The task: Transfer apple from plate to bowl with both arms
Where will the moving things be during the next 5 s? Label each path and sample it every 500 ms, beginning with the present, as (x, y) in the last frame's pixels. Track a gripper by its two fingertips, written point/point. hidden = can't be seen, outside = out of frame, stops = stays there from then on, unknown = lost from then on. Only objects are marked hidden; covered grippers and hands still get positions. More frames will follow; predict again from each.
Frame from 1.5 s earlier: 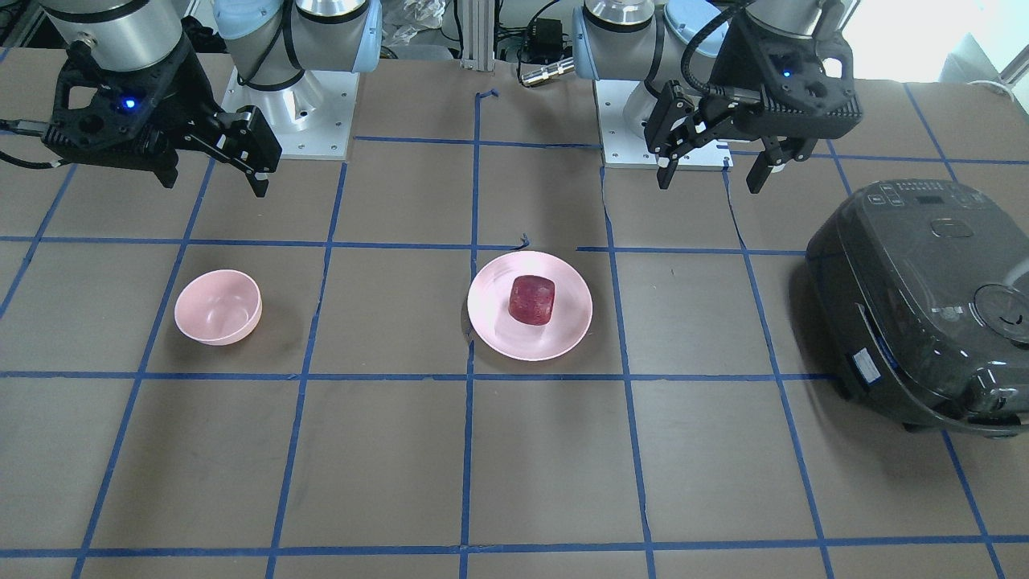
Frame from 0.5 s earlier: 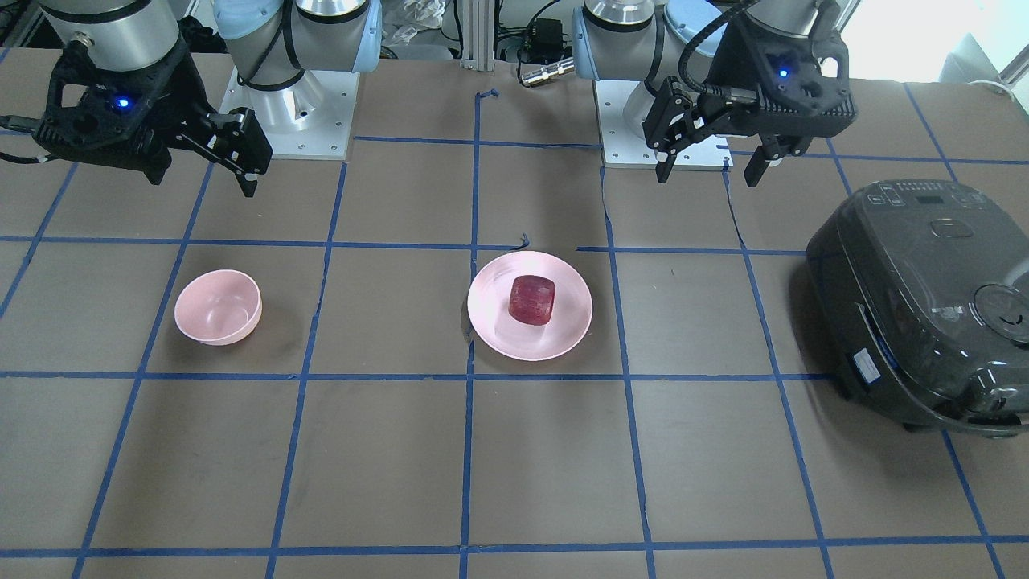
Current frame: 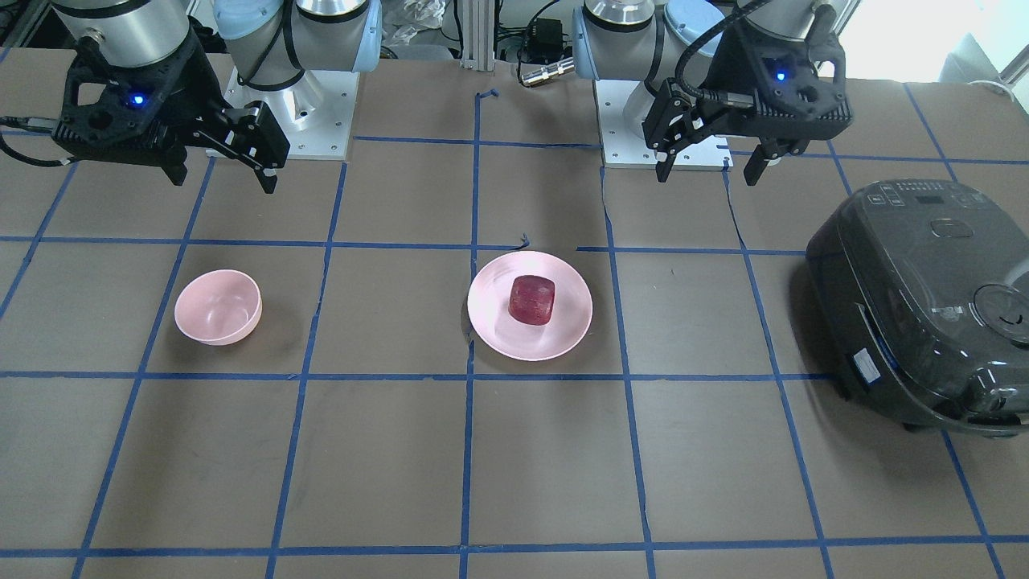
dark red apple: (532, 299) (532, 299) (532, 299) (532, 299) (532, 299) (532, 299) (536, 303) (544, 310) (564, 320) (585, 326) (594, 326)
small pink bowl: (217, 307) (217, 307) (217, 307) (217, 307) (217, 307) (217, 307) (219, 307) (224, 307) (238, 304) (298, 302) (376, 301)
robot's left gripper: (744, 178)/(663, 175) (736, 196)/(657, 195) (650, 232)/(577, 234) (595, 275)/(534, 278) (567, 292)/(511, 291) (562, 302)/(508, 299) (553, 308)/(512, 306) (559, 314)/(515, 312) (579, 312)/(530, 315) (617, 326)/(567, 332) (621, 322)/(571, 328)
robot's right gripper: (268, 187)/(186, 180) (271, 188)/(190, 181) (271, 187)/(189, 180) (239, 204)/(158, 196) (168, 231)/(96, 229) (188, 275)/(128, 277) (218, 303)/(164, 306) (215, 308)/(190, 309) (196, 308)/(193, 308) (280, 308)/(277, 308) (349, 307)/(347, 307)

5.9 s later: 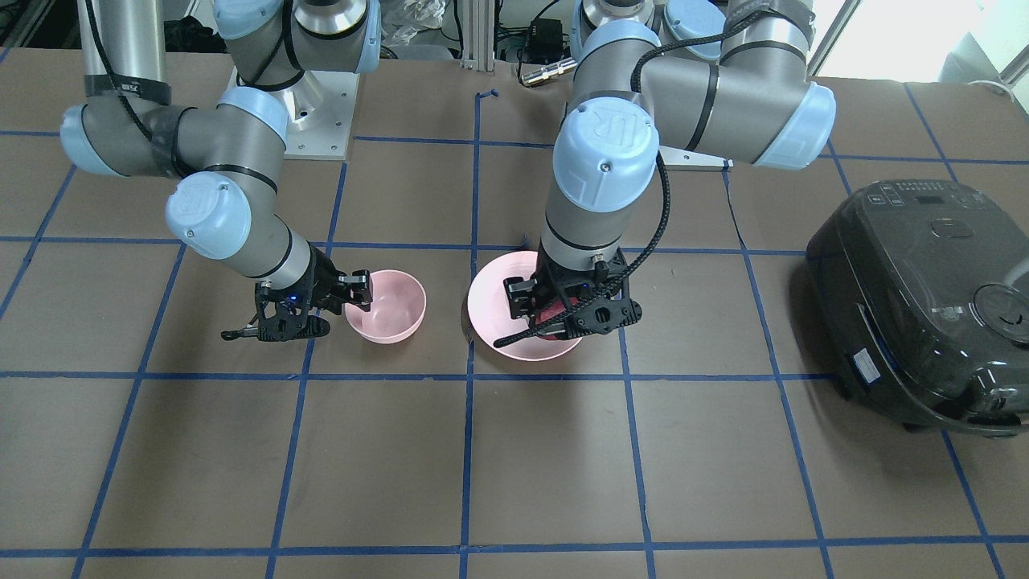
dark red apple: (558, 317) (493, 303) (428, 289) (400, 295) (389, 304) (388, 312) stops
robot's left gripper: (588, 312)/(540, 323) (523, 286)/(478, 304) (452, 275)/(409, 294) (411, 280)/(370, 297) (409, 293)/(369, 309) (432, 304)/(374, 316) (517, 309)/(449, 314) (645, 262)/(566, 255) (704, 212)/(620, 205) (708, 200)/(624, 193) (709, 198)/(625, 191)
robot's right gripper: (364, 304)/(344, 307) (326, 317)/(265, 321) (216, 308)/(150, 305) (196, 287)/(127, 283) (195, 285)/(127, 281) (180, 286)/(108, 281) (143, 275)/(64, 264) (215, 244)/(134, 231) (265, 222)/(184, 210) (273, 213)/(192, 204) (274, 214)/(194, 205)

